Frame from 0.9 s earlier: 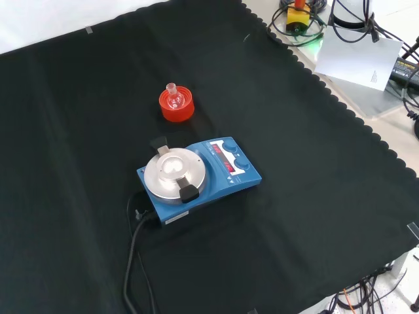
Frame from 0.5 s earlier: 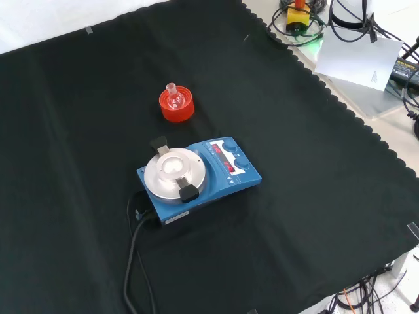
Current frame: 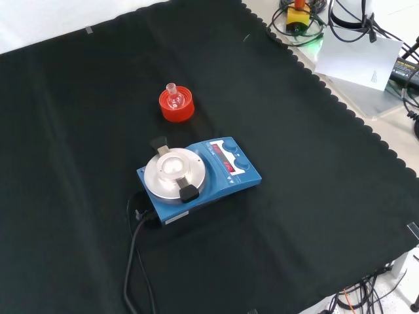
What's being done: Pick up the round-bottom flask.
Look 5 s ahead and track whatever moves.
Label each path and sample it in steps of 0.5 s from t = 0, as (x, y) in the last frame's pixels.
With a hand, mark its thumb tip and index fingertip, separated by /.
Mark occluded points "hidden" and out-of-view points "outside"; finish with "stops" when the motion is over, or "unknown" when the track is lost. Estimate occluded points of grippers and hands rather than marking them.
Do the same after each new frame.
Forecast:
white and black five-fingered robot hand: outside outside outside outside outside outside (185, 66)/(152, 60) (186, 78)/(154, 73) (186, 86)/(156, 83) (185, 91)/(160, 88) (184, 93)/(165, 90)

